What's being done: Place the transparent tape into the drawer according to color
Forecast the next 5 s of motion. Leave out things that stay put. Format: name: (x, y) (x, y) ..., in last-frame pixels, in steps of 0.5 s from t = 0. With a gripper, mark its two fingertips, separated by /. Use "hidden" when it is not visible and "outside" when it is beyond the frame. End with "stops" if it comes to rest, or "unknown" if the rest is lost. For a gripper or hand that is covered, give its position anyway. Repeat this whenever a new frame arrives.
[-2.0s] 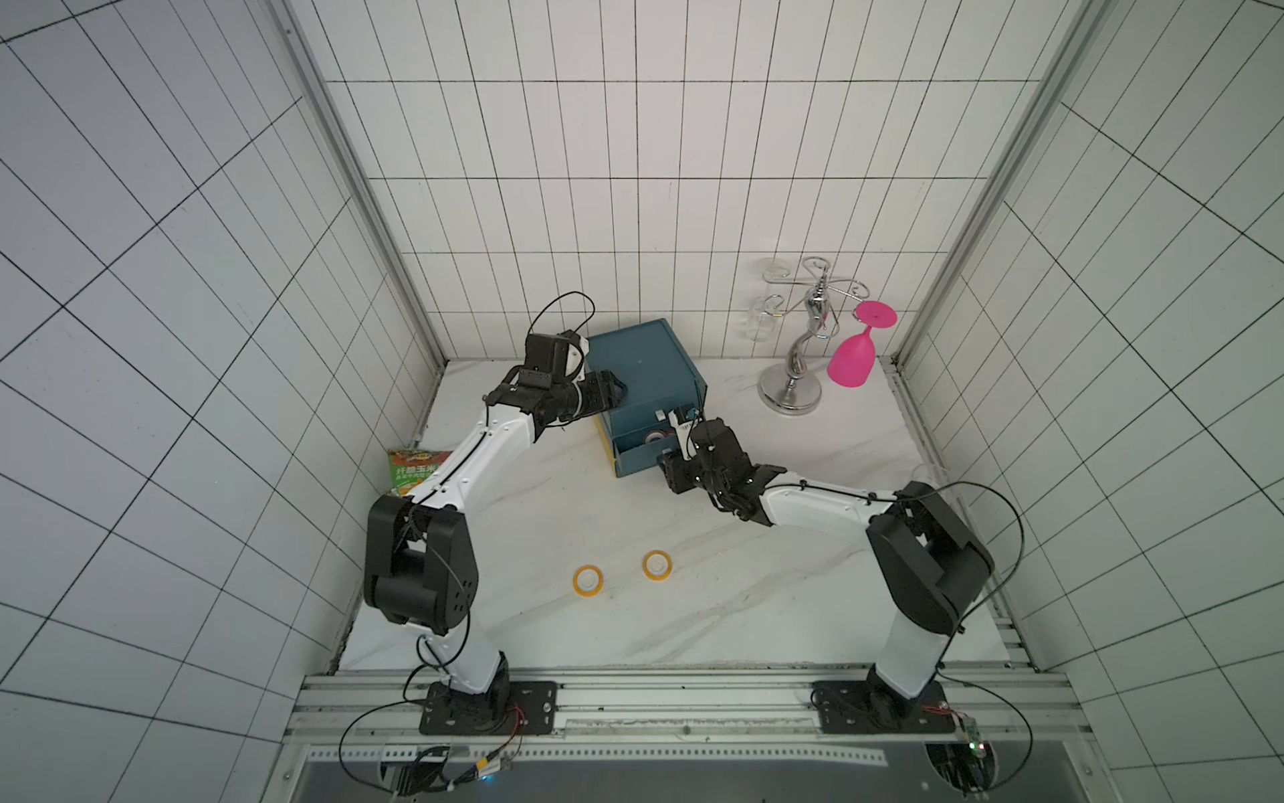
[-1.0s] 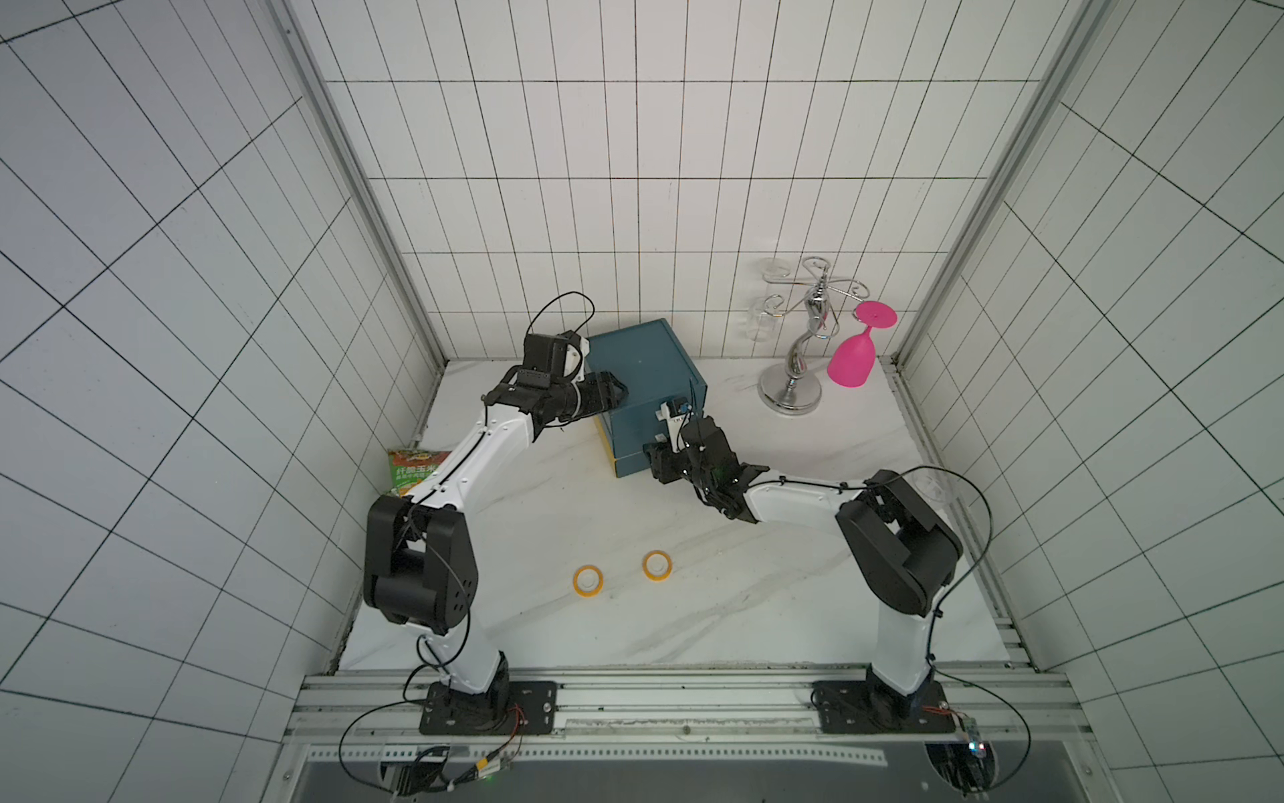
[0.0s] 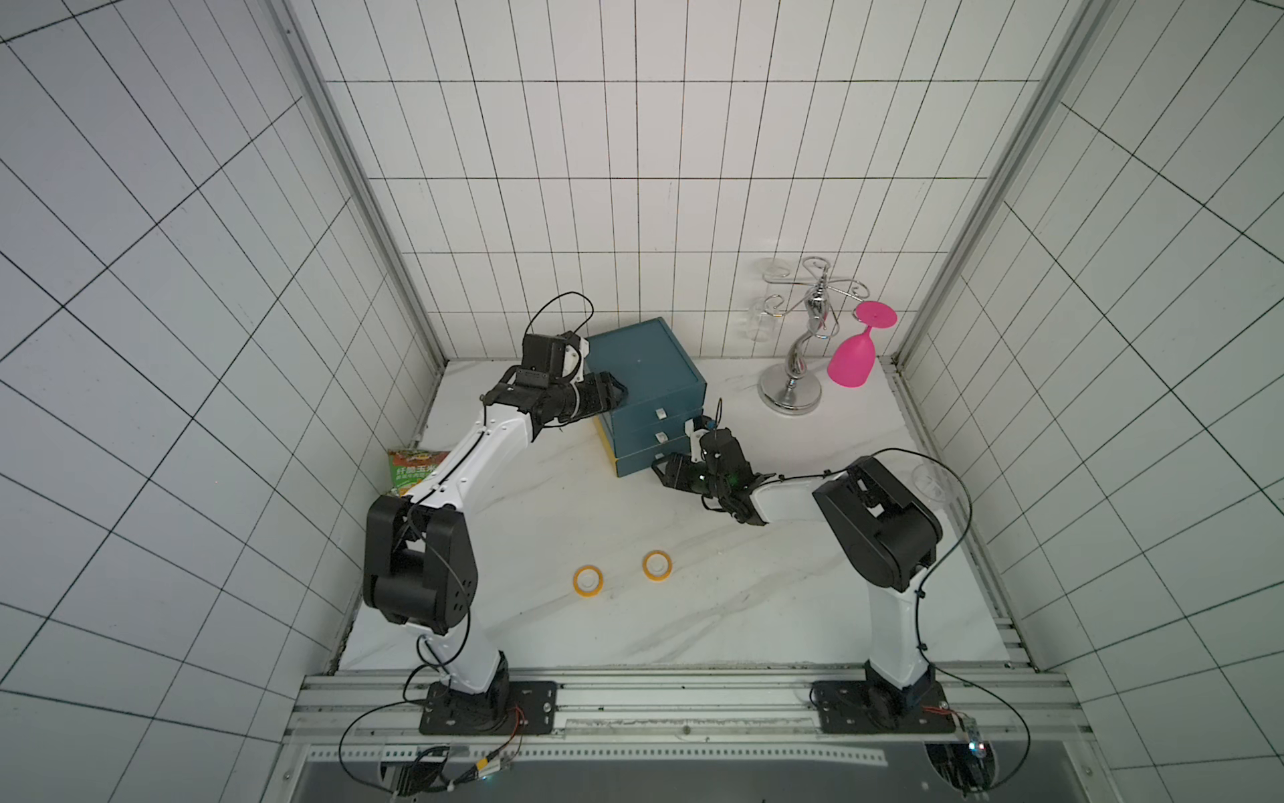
yellow tape roll: (658, 564) (658, 564) (658, 564) (658, 564) (658, 564) (658, 564) (658, 564) (658, 564) (658, 565) (665, 547) (681, 498)
robot's left gripper: (600, 401)/(627, 392) (600, 402)/(627, 393) (600, 402)/(626, 393) (601, 402)/(627, 393) (598, 406)/(628, 395) (580, 430)/(617, 415) (561, 499)/(600, 480) (560, 517)/(598, 497) stops
robot's right gripper: (654, 463)/(671, 468) (656, 457)/(669, 461) (663, 460)/(665, 461) (677, 482)/(678, 483) (673, 508)/(689, 512) (659, 542)/(698, 532) (659, 570)/(690, 553) (658, 563)/(680, 548) (662, 565)/(669, 560) (668, 545)/(673, 542) (691, 480)/(697, 478)

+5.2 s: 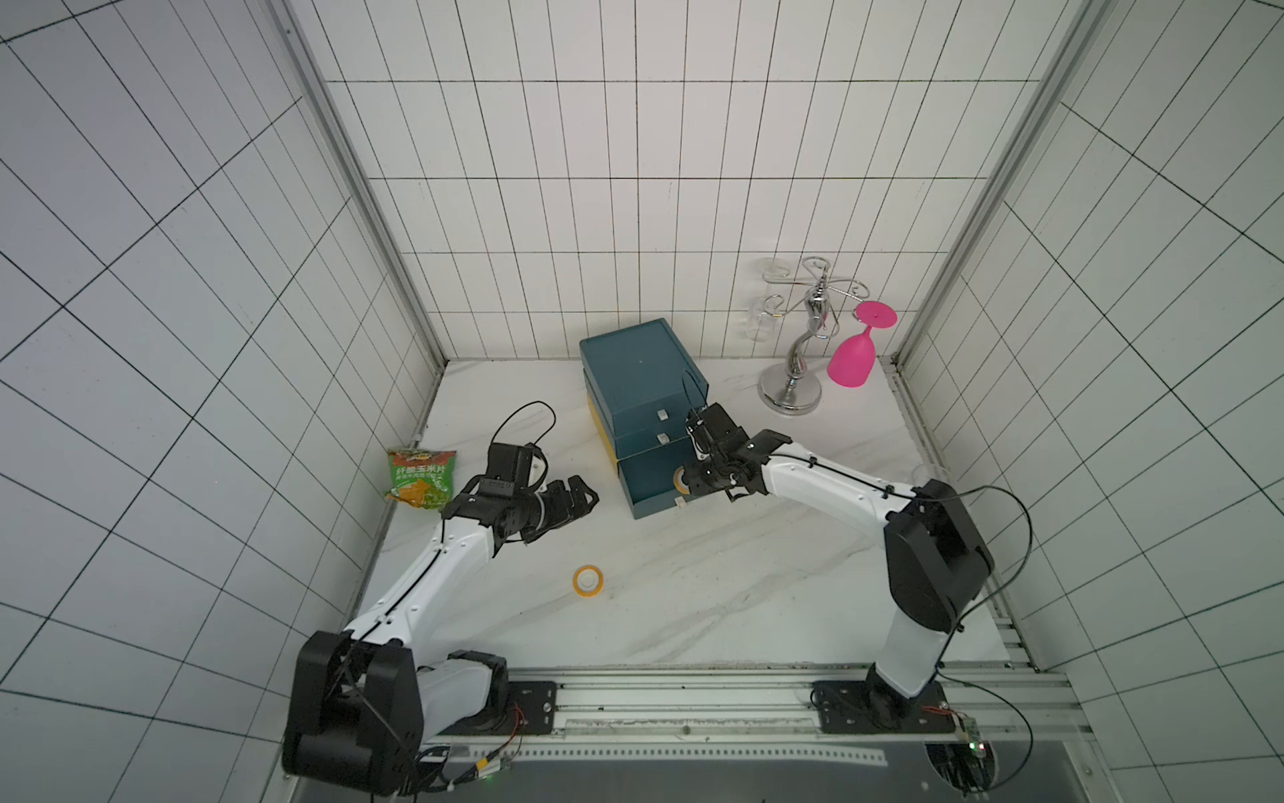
yellow tape roll: (588, 580) (588, 580) (588, 580) (588, 580) (588, 580) (588, 580) (590, 571) (611, 509) (641, 480) (652, 482) (652, 492)
robot's left gripper: (557, 518)/(596, 498) (554, 528)/(594, 508) (559, 545)/(602, 528) (567, 573)/(595, 565) (566, 588)/(588, 583) (571, 583)/(579, 582) (572, 577)/(579, 576) (599, 508)/(606, 507) (631, 478)/(637, 477) (625, 476)/(652, 471) (614, 449)/(655, 441)
robot's right gripper: (694, 477)/(700, 475) (692, 455)/(698, 454) (683, 461)/(707, 458) (688, 499)/(725, 493) (694, 524)/(735, 517) (696, 526)/(737, 519) (700, 535)/(743, 528) (703, 531)/(746, 527) (709, 523)/(753, 522) (711, 521)/(754, 521) (703, 515)/(745, 511)

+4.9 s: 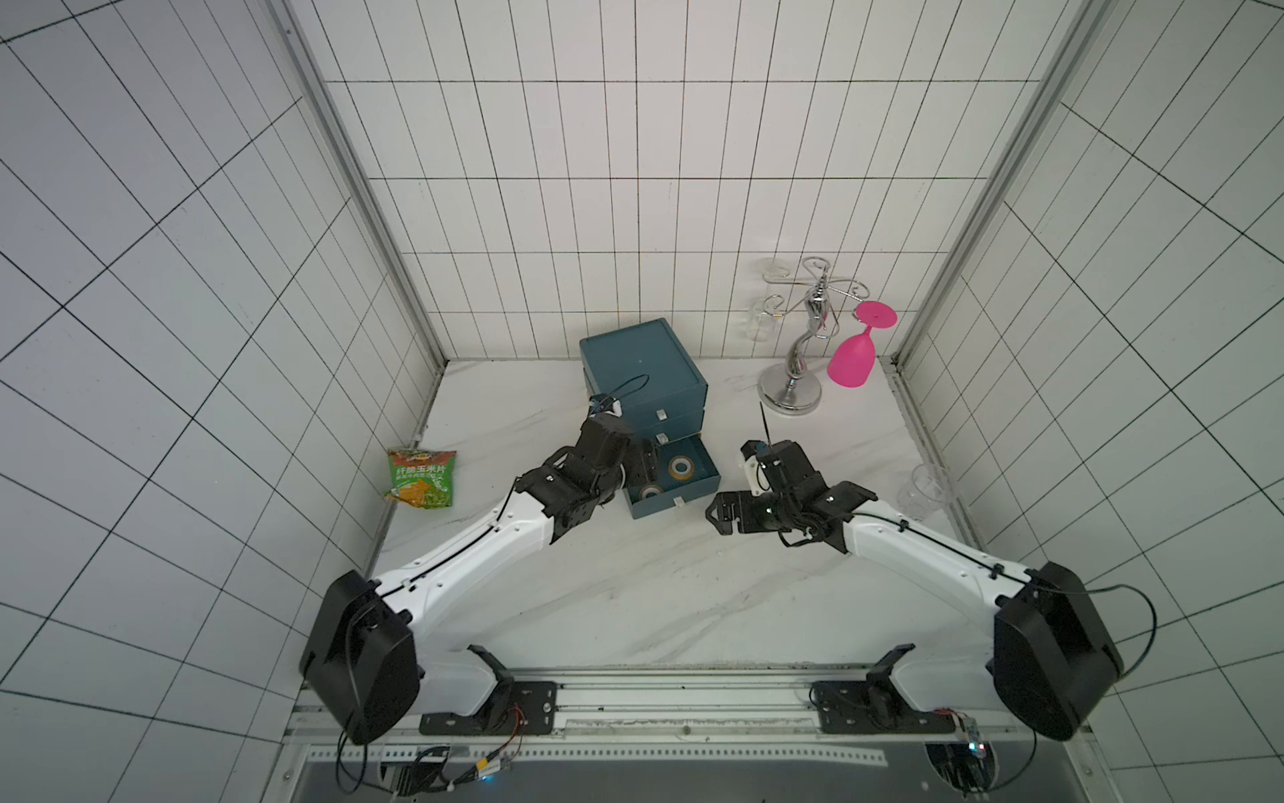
robot's left gripper: (618, 456)/(656, 449) (586, 390)/(631, 375) (593, 400)/(630, 388) (595, 400)/(630, 388) (598, 402)/(633, 390) (602, 402)/(636, 390) (602, 402)/(636, 391) (603, 402)/(636, 391) (581, 411)/(622, 396) (510, 452)/(556, 438) (490, 451)/(539, 442)
robot's right gripper: (706, 516)/(748, 513) (683, 512)/(723, 501) (670, 509)/(701, 498) (671, 502)/(693, 495) (665, 492)/(686, 485) (657, 473)/(676, 467) (649, 460)/(667, 454) (649, 462)/(666, 456) (658, 458)/(697, 447) (734, 454)/(780, 449) (826, 455)/(878, 462)

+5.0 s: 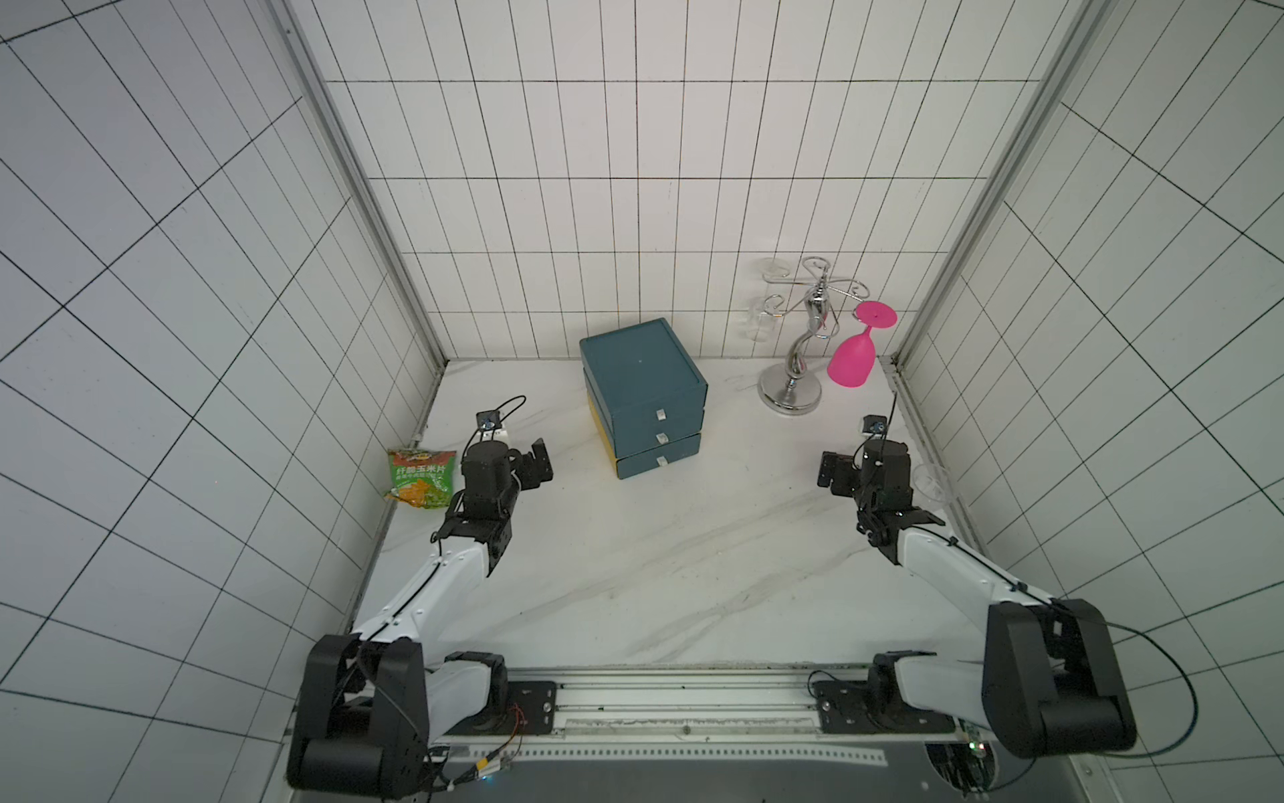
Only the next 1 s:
robot's right gripper: (826, 455)/(878, 462) (851, 464)/(902, 477) (853, 461)/(903, 476)

